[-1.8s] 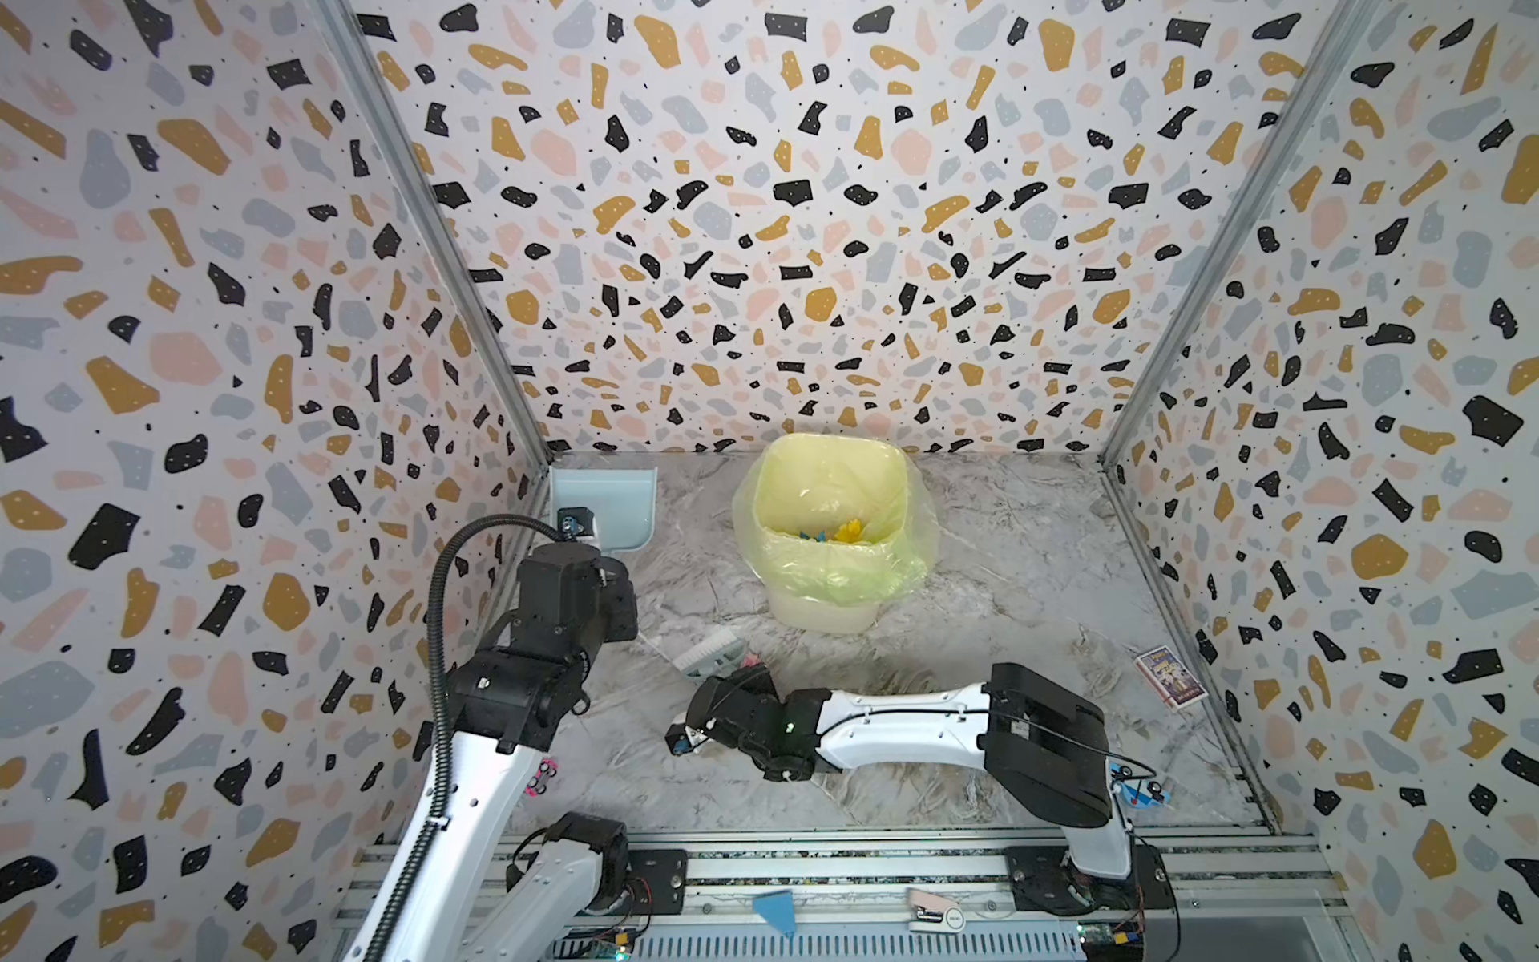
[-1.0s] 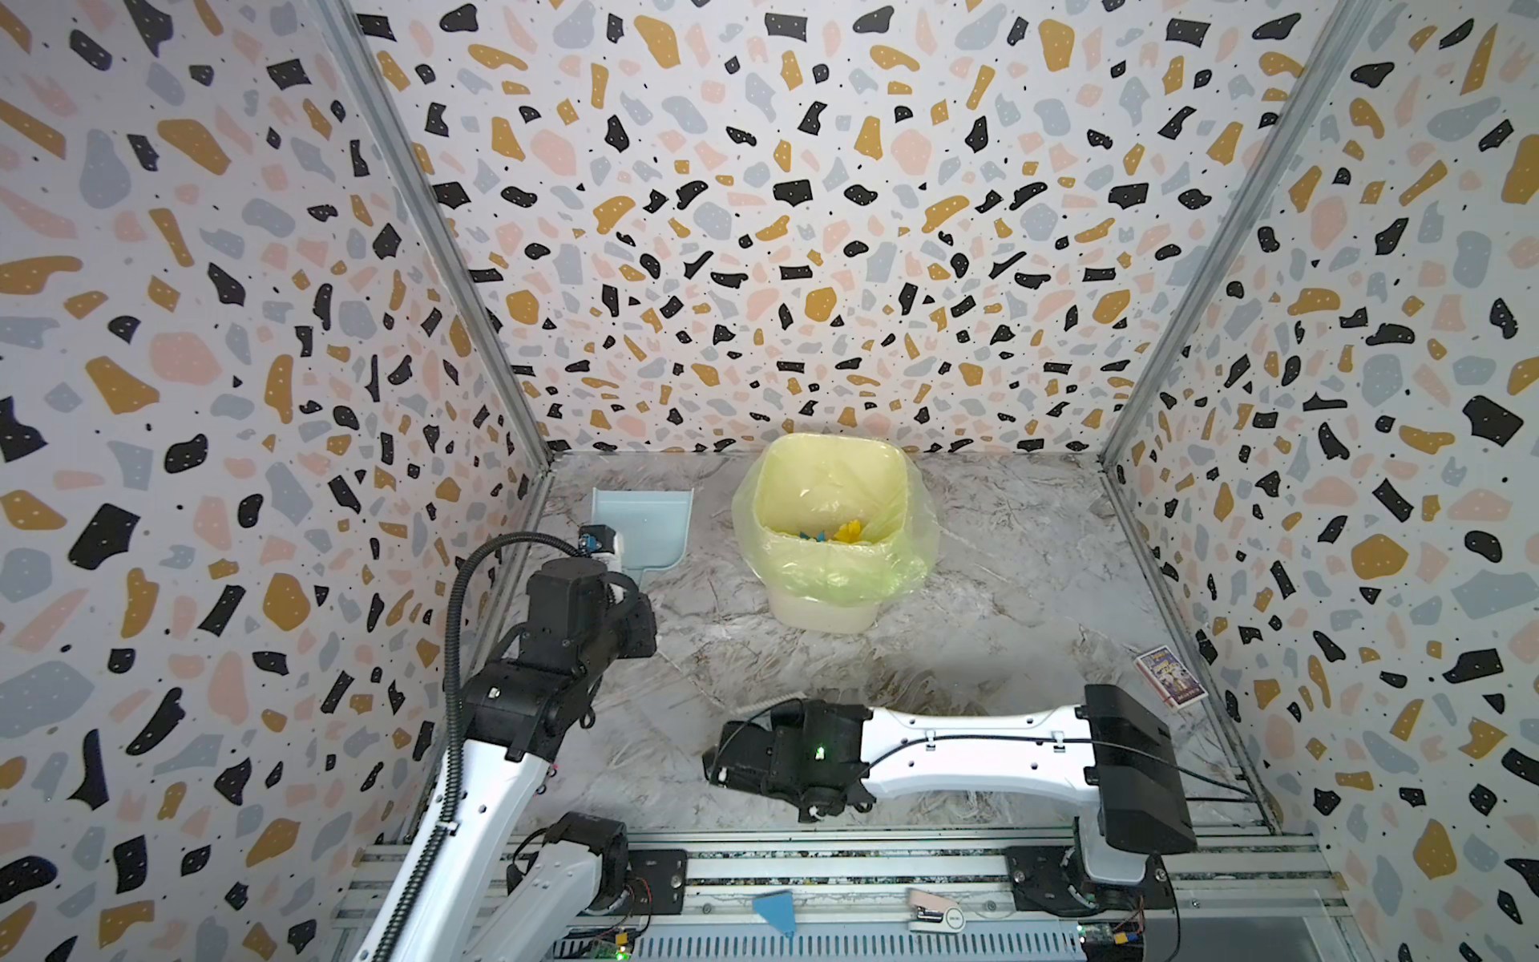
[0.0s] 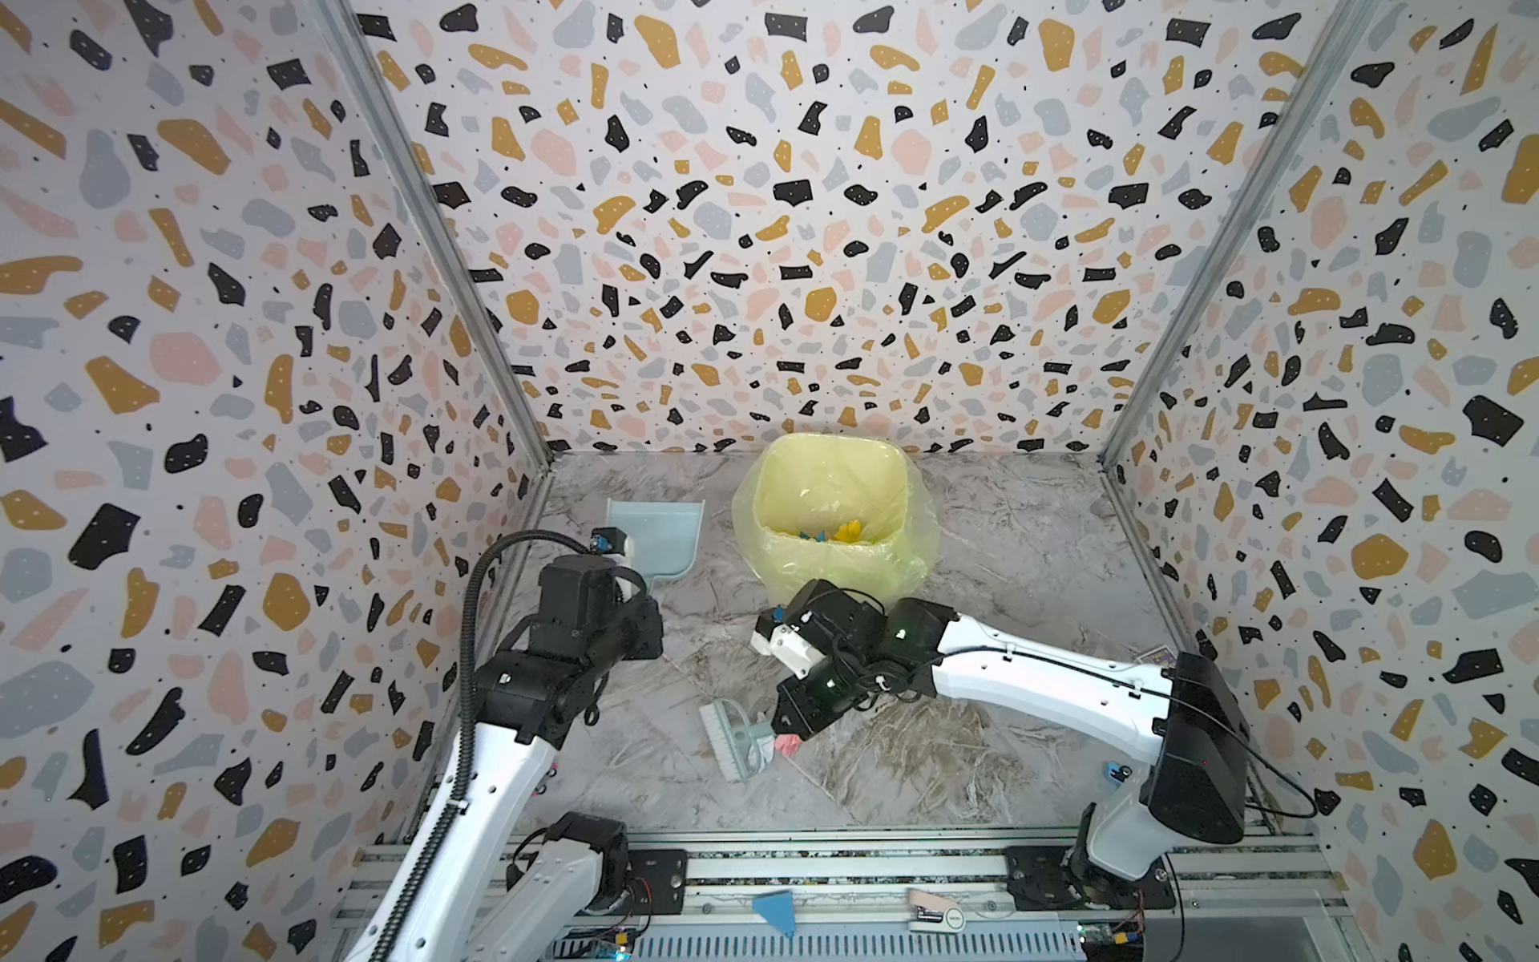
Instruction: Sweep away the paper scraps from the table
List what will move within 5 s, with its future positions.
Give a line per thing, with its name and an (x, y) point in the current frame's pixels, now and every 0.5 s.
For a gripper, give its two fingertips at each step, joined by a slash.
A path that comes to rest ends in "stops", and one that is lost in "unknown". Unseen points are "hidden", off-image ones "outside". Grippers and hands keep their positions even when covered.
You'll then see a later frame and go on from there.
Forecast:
light blue dustpan: (649, 544) (709, 580) (777, 635) (791, 690) (805, 728) (811, 757) stops
small hand brush: (741, 736) (794, 743) (866, 726) (890, 690) (902, 692) (898, 690) (881, 696) (861, 703) (841, 710) (844, 720) (861, 718)
pink paper scrap: (786, 743) (810, 719) (868, 709) (868, 707) (873, 712) (873, 712) hidden hidden hidden hidden (837, 743)
white paper scrap: (760, 753) (796, 731) (854, 726) (851, 724) (853, 725) (851, 724) hidden hidden hidden hidden hidden
robot's left gripper: (642, 609)/(655, 608) (688, 643)/(700, 645) (734, 690)/(746, 694) (738, 741)/(749, 748) (740, 780)/(750, 788) (745, 791)/(754, 801) stops
robot's right gripper: (772, 723)/(775, 721) (824, 733)/(828, 732) (893, 720)/(897, 720) (918, 689)/(922, 688) (917, 696)/(921, 694) (900, 686)/(904, 684) (898, 689)/(902, 687) (889, 697)/(893, 695) (846, 718)/(849, 715) (848, 726)/(852, 724) (874, 706)/(879, 704)

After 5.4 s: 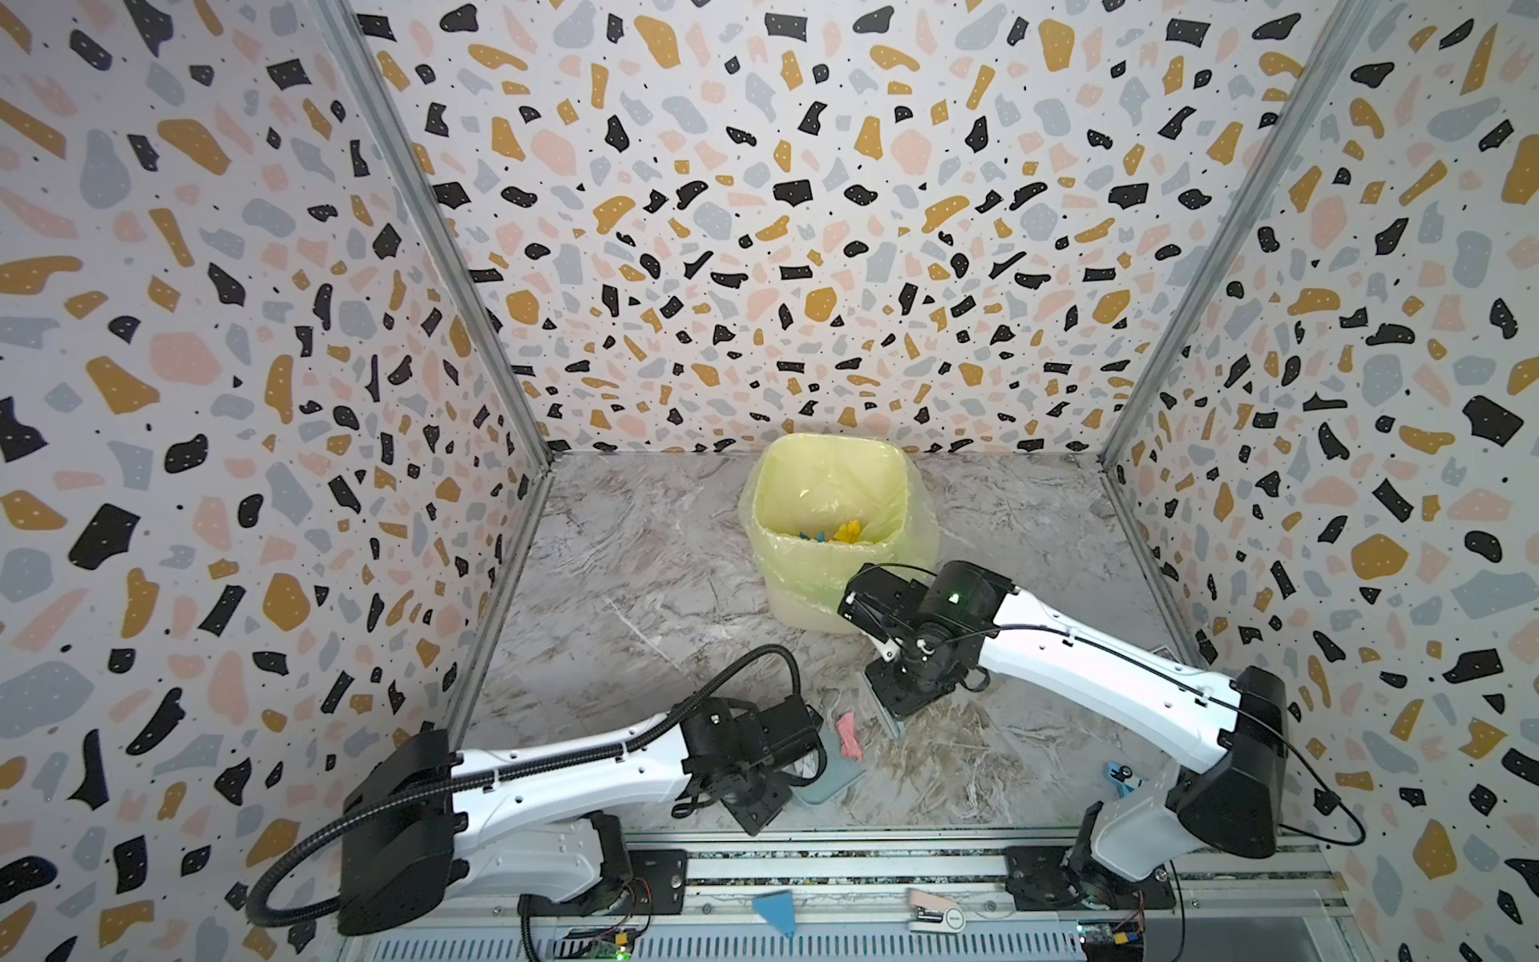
light blue dustpan: (820, 765) (820, 765) (820, 765) (823, 754) (829, 727) (829, 677) (815, 605) (772, 530) (776, 507) (793, 492) (810, 476)
small hand brush: (885, 702) (855, 708) (844, 719) (871, 688) (907, 677) (929, 683) (926, 682) (923, 681) (923, 688) stops
pink paper scrap: (846, 734) (844, 740) (842, 770) (842, 754) (849, 726) (852, 676) (835, 608) (791, 538) (787, 509) (808, 500) (832, 493)
white paper scrap: hidden hidden hidden hidden (818, 714) (816, 678) (801, 614) (761, 547) hidden hidden hidden
robot's left gripper: (755, 793)/(764, 803) (754, 795)/(762, 805) (753, 795)/(762, 805) (757, 789)/(766, 799) (764, 773)/(773, 782) (771, 726)/(782, 736) (755, 671)/(767, 680) (715, 589)/(729, 595) (715, 547)/(728, 555) (735, 522)/(744, 532) (753, 494)/(760, 505)
robot's right gripper: (893, 697)/(897, 695) (870, 701)/(874, 698) (848, 722)/(852, 720) (881, 683)/(885, 681) (926, 675)/(930, 674) (962, 689)/(966, 689) stops

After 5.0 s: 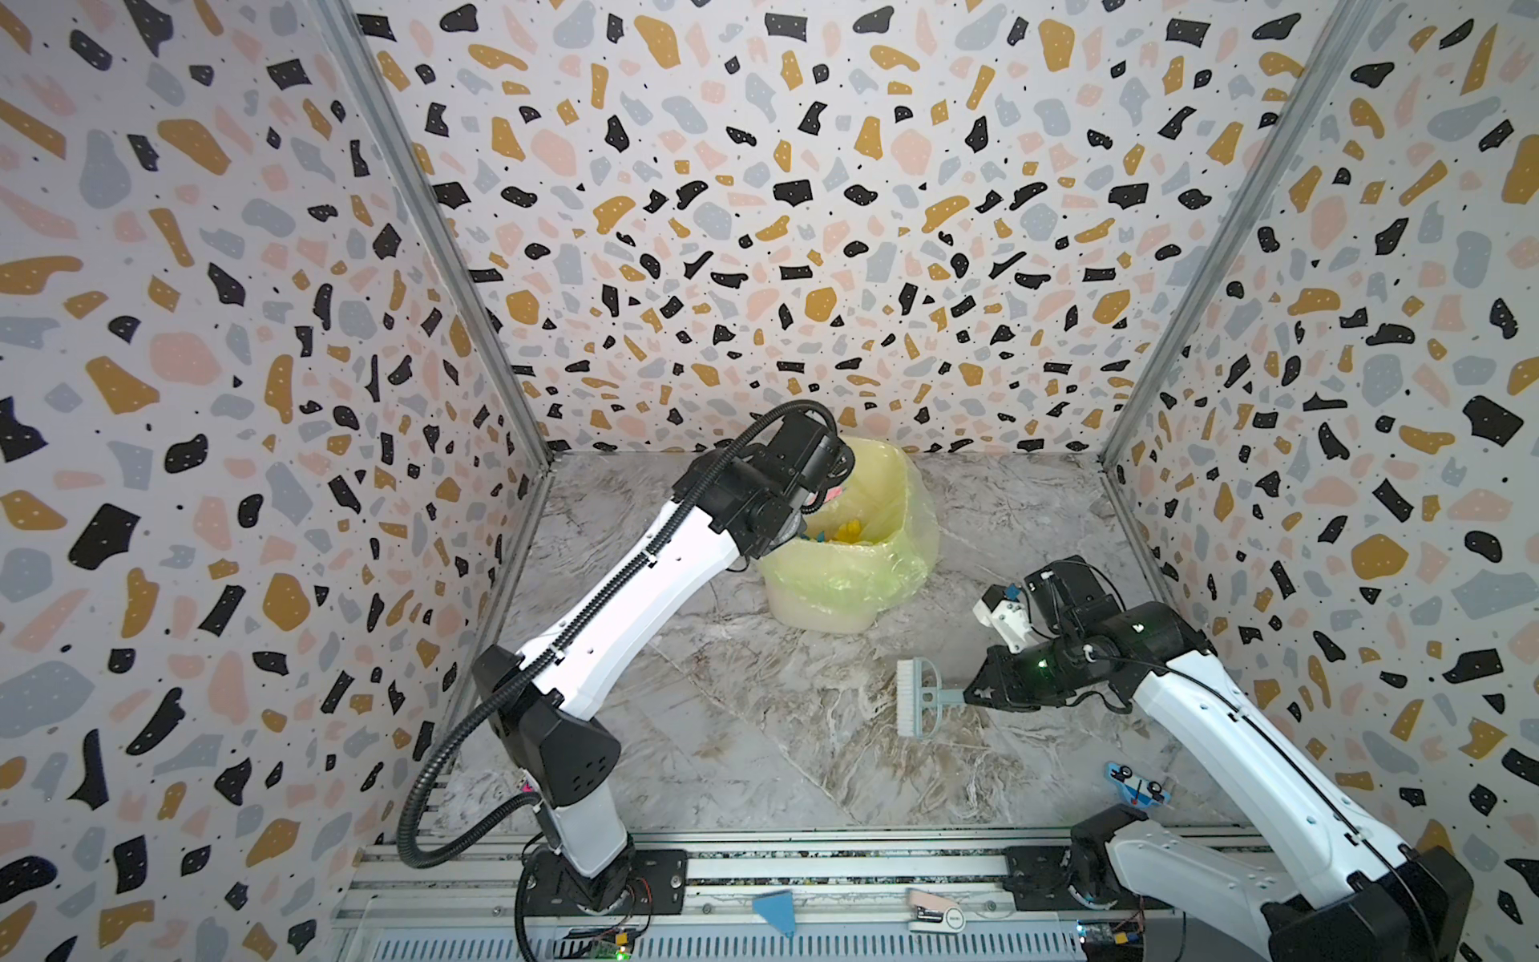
light blue dustpan: (810, 476) (811, 468) (812, 459) (806, 447) (782, 456) (730, 511) (673, 526) (658, 558) (688, 594) (697, 611) (697, 611)
small hand brush: (923, 697) (922, 697) (920, 696) (923, 690) (974, 614) (1005, 590) (999, 621) (985, 625) stops
robot's left gripper: (753, 494)/(760, 505) (751, 489)/(754, 501) (759, 494)/(760, 506) (763, 476)/(767, 489) (720, 513)/(731, 523) (693, 577)/(706, 582) (646, 594)/(660, 595) (660, 629)/(673, 627) (686, 649)/(698, 646) (690, 655)/(711, 650) (637, 603)/(701, 588)
robot's right gripper: (963, 694)/(966, 695) (960, 697)/(964, 697) (961, 697)/(964, 697) (965, 687)/(968, 688) (1017, 622)/(1020, 623) (1040, 610)/(1042, 612) (1035, 643)/(1037, 646) (1028, 644)/(1058, 681) (999, 609)/(1042, 631) (993, 592)/(1043, 609) (1001, 565)/(1056, 573)

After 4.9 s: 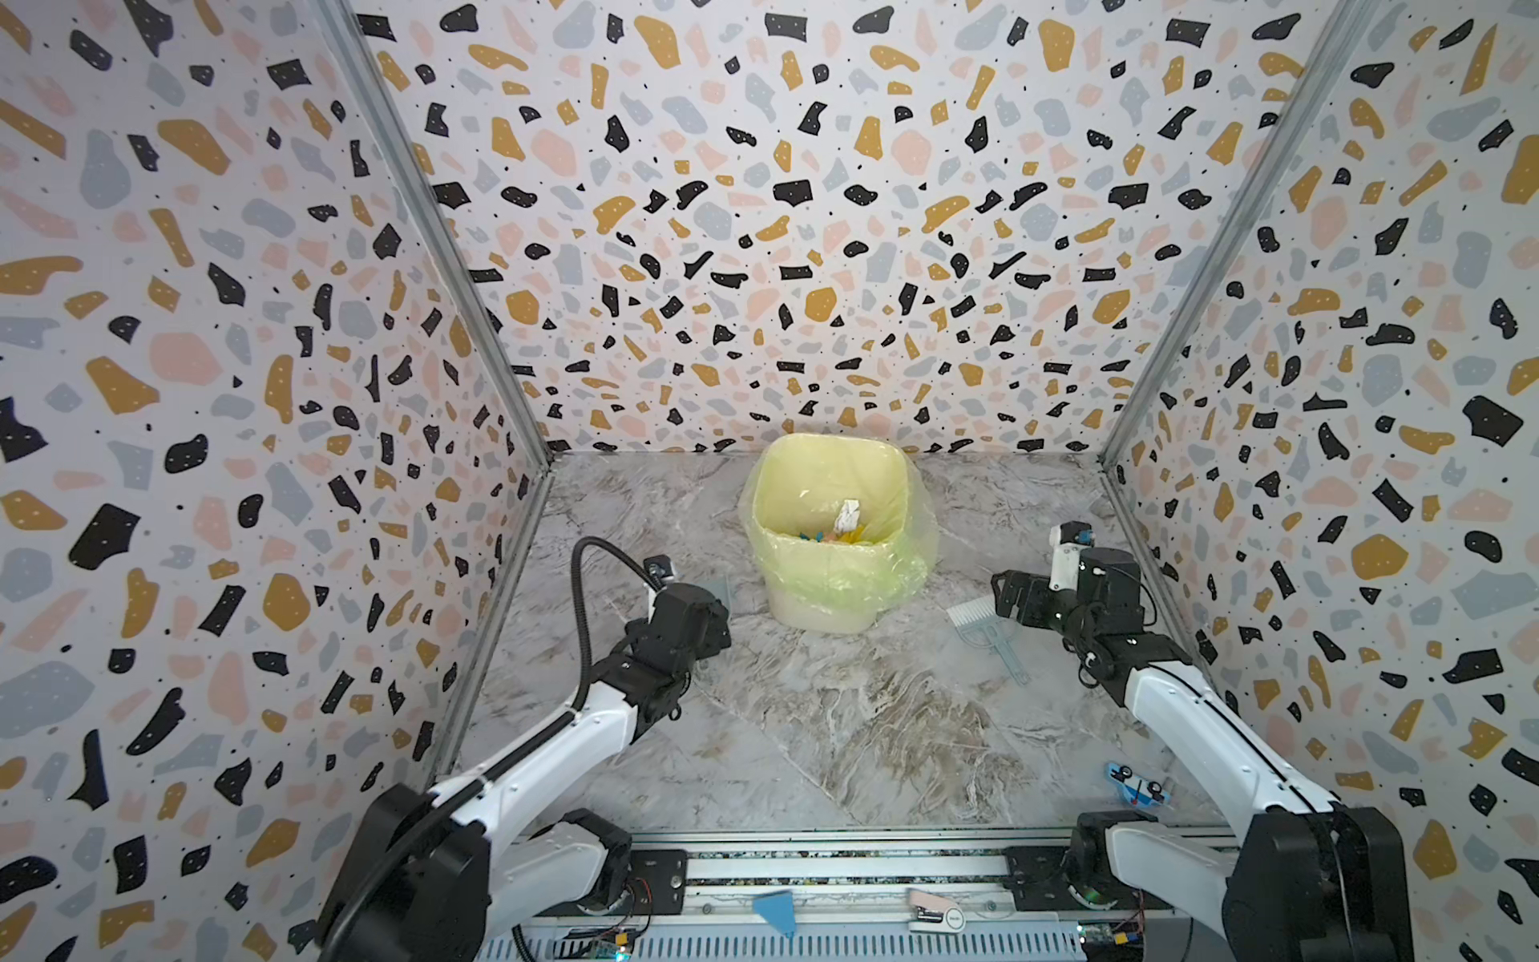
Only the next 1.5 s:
robot's left gripper: (656, 623)/(711, 609) (592, 604)/(659, 592) (583, 613)/(649, 600) (573, 612)/(638, 595)

